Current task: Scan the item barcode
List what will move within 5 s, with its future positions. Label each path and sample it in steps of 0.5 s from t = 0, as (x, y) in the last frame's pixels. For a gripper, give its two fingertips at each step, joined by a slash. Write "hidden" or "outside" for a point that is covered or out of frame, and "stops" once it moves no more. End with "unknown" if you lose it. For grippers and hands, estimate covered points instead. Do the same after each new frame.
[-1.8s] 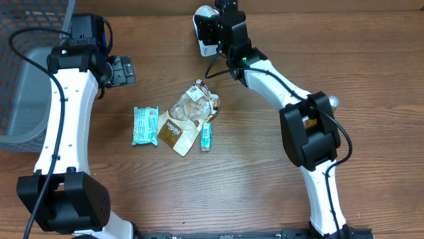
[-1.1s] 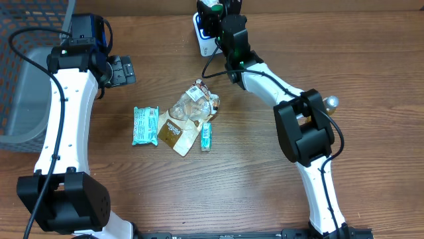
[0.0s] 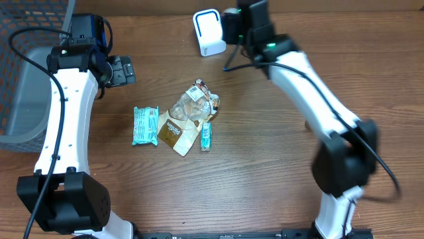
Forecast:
jar with green lid: (231, 18) (269, 109) (278, 125) (283, 131) stops
robot's right gripper: (229, 23)/(250, 24) (262, 107)/(282, 107) (273, 128)/(292, 130) (268, 131)/(298, 134) (269, 131)/(301, 133) (261, 103)/(292, 107) (244, 103)/(273, 110) (234, 108)/(263, 114) (231, 113)/(259, 118) (225, 116)/(254, 121) (233, 121)/(249, 124)

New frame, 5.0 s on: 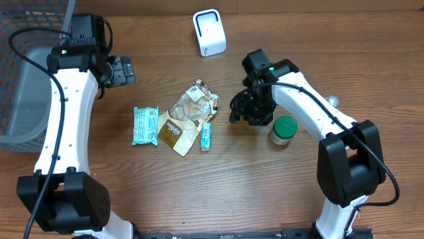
robot's right gripper: (233, 121)/(249, 124) (221, 128)/(238, 129) (217, 135)/(237, 135) (208, 134)/(241, 134) (208, 136)/(240, 136) (209, 139)/(241, 139) (209, 139)/(240, 139) (208, 139)/(240, 139) (208, 140)/(240, 140) (209, 142)/(241, 143) (209, 145)/(241, 145)

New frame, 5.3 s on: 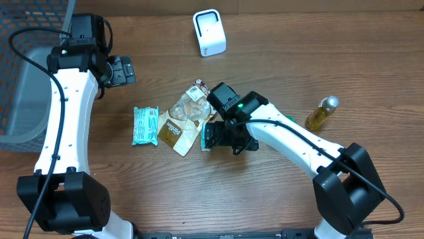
robot's right gripper: (209, 146)/(241, 146) (208, 144)/(239, 144) (208, 144)/(239, 144) (208, 144)/(239, 144) (207, 144)/(239, 144) (206, 144)/(237, 145) (193, 143)/(224, 143) (190, 141)/(214, 140) (193, 139)/(213, 138) (202, 135)/(202, 135) (196, 129)/(196, 129)

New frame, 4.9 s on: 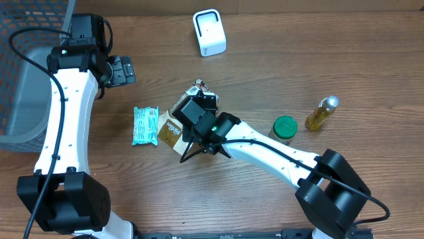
robot's right gripper: (196, 129)/(196, 129) (200, 135)/(200, 135) (205, 138)/(205, 138) (210, 135)/(216, 135) (211, 136)/(217, 136) (210, 140)/(218, 139) (204, 146)/(213, 145) (199, 145)/(214, 144) (193, 145)/(218, 143) (192, 145)/(218, 143) (198, 145)/(215, 143)

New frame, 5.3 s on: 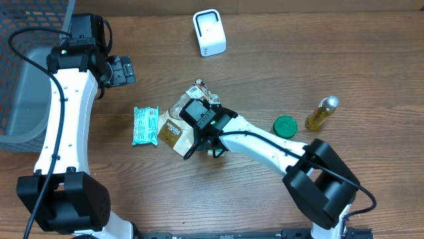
robot's right gripper: (202, 141)/(217, 140) (200, 137)/(202, 137) (202, 146)/(203, 146) (205, 149)/(206, 148) (203, 147)/(205, 147) (201, 147)/(203, 147) (204, 151)/(206, 150) (211, 155)/(215, 154) (216, 154)/(221, 153) stops

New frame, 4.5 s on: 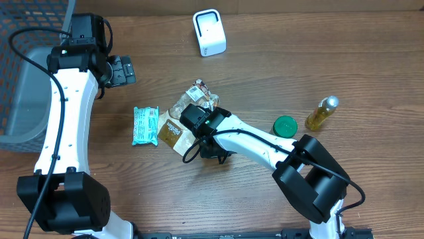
robot's right gripper: (217, 152)/(223, 151) (217, 152)/(223, 151) (216, 152)/(223, 151) (219, 153)/(225, 152) (214, 150)/(221, 148) (214, 148)/(223, 145) (216, 144)/(229, 139) (217, 145)/(227, 139) (220, 144)/(229, 138) (225, 144)/(231, 141) (227, 142)/(229, 141)

